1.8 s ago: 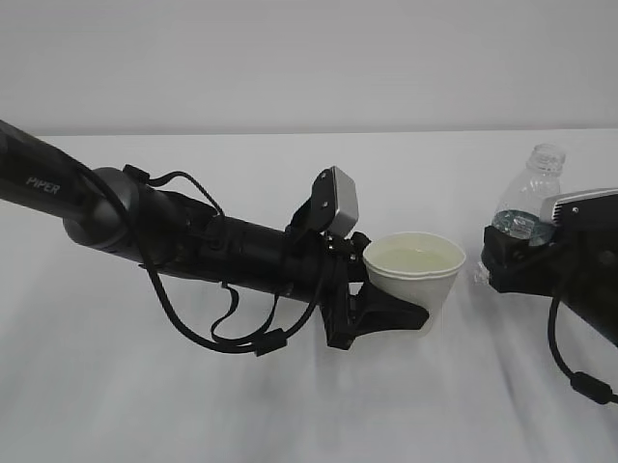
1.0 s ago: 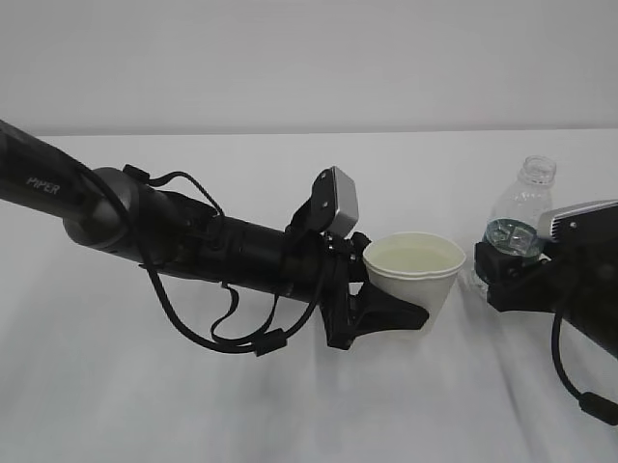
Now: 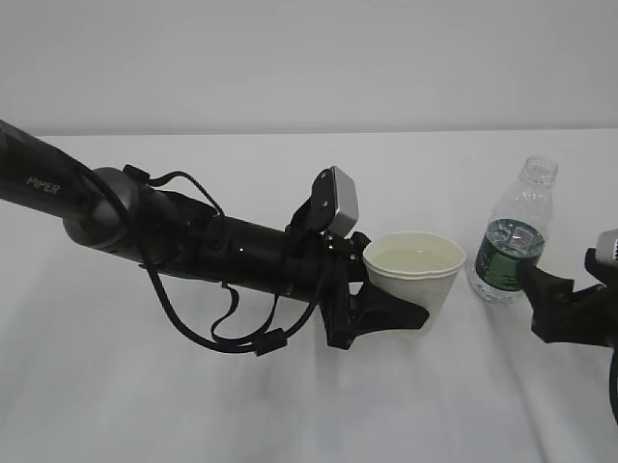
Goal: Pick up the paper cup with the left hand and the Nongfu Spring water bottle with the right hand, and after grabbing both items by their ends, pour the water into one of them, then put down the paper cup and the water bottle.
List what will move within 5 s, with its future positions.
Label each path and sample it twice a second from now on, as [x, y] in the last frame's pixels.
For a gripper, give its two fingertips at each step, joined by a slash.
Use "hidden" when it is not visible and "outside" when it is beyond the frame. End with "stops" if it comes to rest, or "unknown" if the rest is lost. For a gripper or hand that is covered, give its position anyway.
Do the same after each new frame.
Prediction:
white paper cup: [413, 282] [404, 261] [369, 218] [317, 185] [260, 171] [225, 168] [203, 175] [190, 179] [179, 182] [173, 205] [173, 218]
robot's left gripper: [418, 285]/[428, 317] [413, 267]/[425, 297] [369, 216]/[385, 239] [320, 193]/[338, 210] [256, 183]/[275, 194] [227, 175]/[247, 187] [206, 184]/[228, 197] [193, 186]/[216, 199] [179, 188]/[204, 200] [174, 208]/[200, 219] [174, 224]/[199, 235]
robot's right gripper: [522, 273]/[582, 261] [554, 268]/outside [554, 268]/[616, 259] [554, 267]/[616, 259] [554, 267]/[616, 259] [555, 267]/[616, 259] [555, 267]/[616, 259] [552, 268]/[613, 260] stops

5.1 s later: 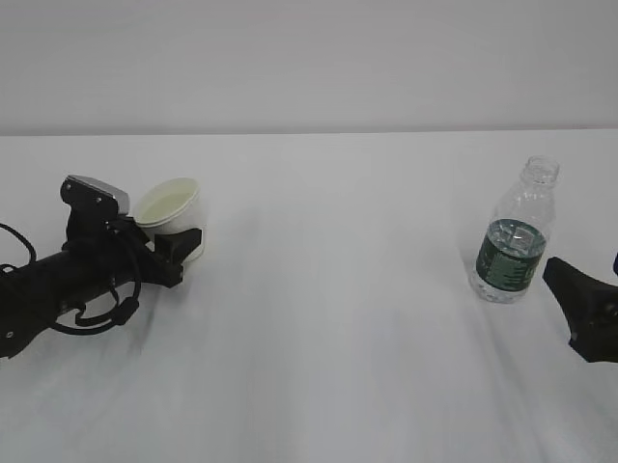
robot's left gripper: [174, 224]/[199, 235] [170, 221]/[203, 235] [168, 218]/[207, 235] [163, 238]/[204, 258] [144, 248]/[187, 265] [125, 246]/[170, 259] [109, 242]/[155, 250] [91, 187]/[138, 192] [59, 140]/[110, 145] [8, 97]/[65, 99] outside/[22, 76]
robot's right gripper: [549, 269]/[609, 260] [548, 270]/[608, 260] [548, 270]/[608, 260] [548, 270]/[608, 260] [548, 270]/[608, 260] [538, 274]/[596, 262] [537, 273]/[595, 262] [544, 267]/[601, 262] [559, 236]/[616, 236] [552, 200]/[609, 201] [574, 129]/outside

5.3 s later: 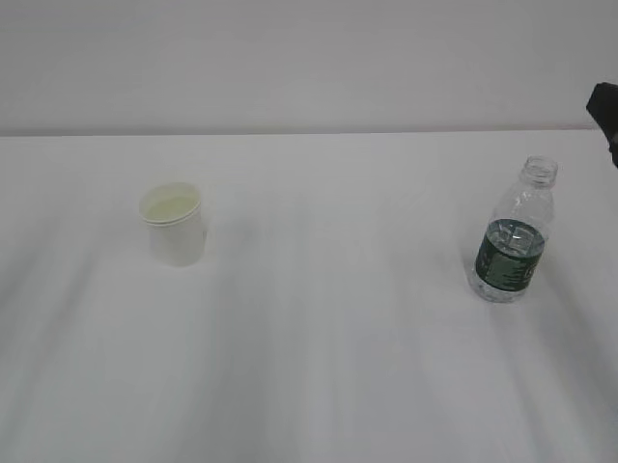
robot's right gripper: [595, 102]/outside outside outside outside outside stops

